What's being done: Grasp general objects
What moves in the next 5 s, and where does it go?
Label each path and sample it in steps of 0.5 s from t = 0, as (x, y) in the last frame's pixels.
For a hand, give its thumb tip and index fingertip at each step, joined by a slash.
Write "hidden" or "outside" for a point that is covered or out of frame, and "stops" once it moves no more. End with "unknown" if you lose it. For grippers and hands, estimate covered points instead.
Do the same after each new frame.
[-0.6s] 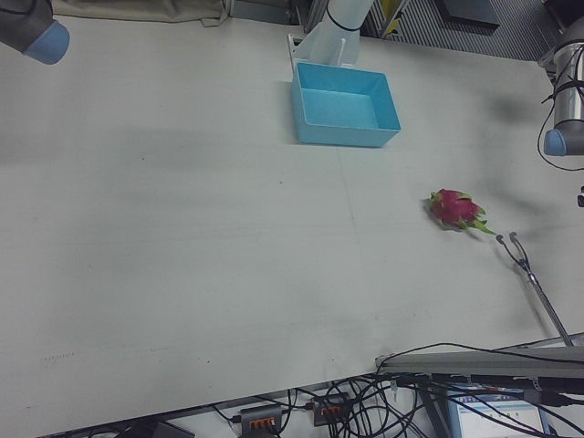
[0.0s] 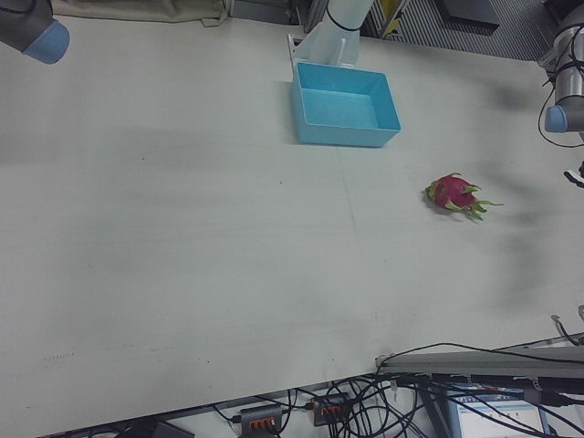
pink dragon fruit: (454, 194) (454, 186) (454, 177) stops
white five-fingered robot hand: (565, 172)/(582, 227) (550, 160)/(576, 216) (536, 147)/(568, 205) (534, 141)/(562, 196) (518, 145)/(540, 198) (501, 150)/(517, 201) (483, 152)/(495, 203) (469, 153)/(477, 203) (463, 156)/(468, 198) (458, 159)/(459, 193) (456, 158)/(460, 187)

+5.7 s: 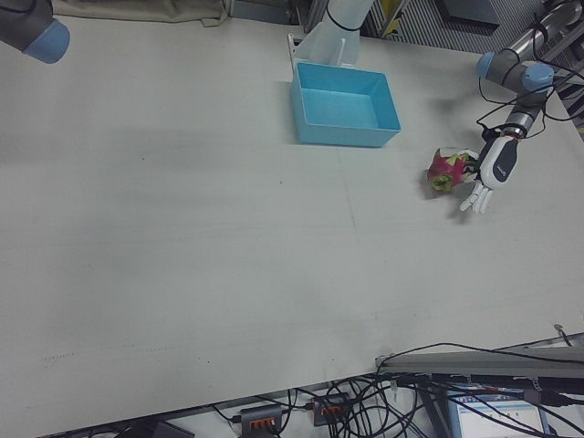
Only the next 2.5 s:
pink dragon fruit: (451, 171) (433, 144) (415, 118) (399, 96) (387, 81) (376, 68)
white five-fingered robot hand: (455, 155)/(462, 178) (443, 130)/(444, 154) (430, 105)/(427, 130) (418, 84)/(411, 110) (407, 72)/(396, 97) (398, 61)/(383, 86)

